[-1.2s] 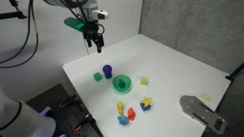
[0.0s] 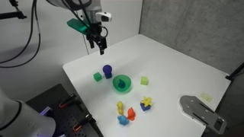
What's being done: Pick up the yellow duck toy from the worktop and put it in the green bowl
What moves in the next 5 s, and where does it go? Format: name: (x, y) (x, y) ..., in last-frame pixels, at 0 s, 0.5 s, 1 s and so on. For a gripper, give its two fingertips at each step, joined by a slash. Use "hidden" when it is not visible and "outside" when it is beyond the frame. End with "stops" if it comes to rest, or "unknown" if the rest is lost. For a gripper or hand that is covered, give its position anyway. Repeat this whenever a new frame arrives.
yellow duck toy: (120, 108) (120, 108) (120, 108) (120, 108) (120, 108) (120, 108) (120, 108) (120, 108) (121, 108) (123, 101) (124, 91)
gripper: (102, 55)/(93, 49) (108, 64)/(99, 56) (110, 82)/(102, 74) (114, 94)/(105, 86) (115, 96)/(105, 88) (117, 97)/(107, 89) (120, 103)/(111, 95) (124, 108)/(115, 100) (123, 108)/(117, 103) (125, 102)/(121, 99) (127, 90)/(123, 87)

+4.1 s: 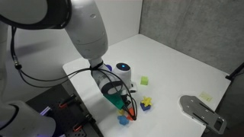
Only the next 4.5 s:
yellow duck toy: (121, 108) (123, 98) (125, 88) (126, 82) (126, 82) stops
gripper: (123, 107)/(118, 103) (125, 100)/(121, 96) (128, 87)/(124, 83) (127, 79)/(123, 76) (126, 76)/(122, 72) (129, 74)/(122, 68) (132, 73)/(124, 66) (129, 68)/(121, 60) (125, 63)/(114, 55) (120, 56)/(109, 49)

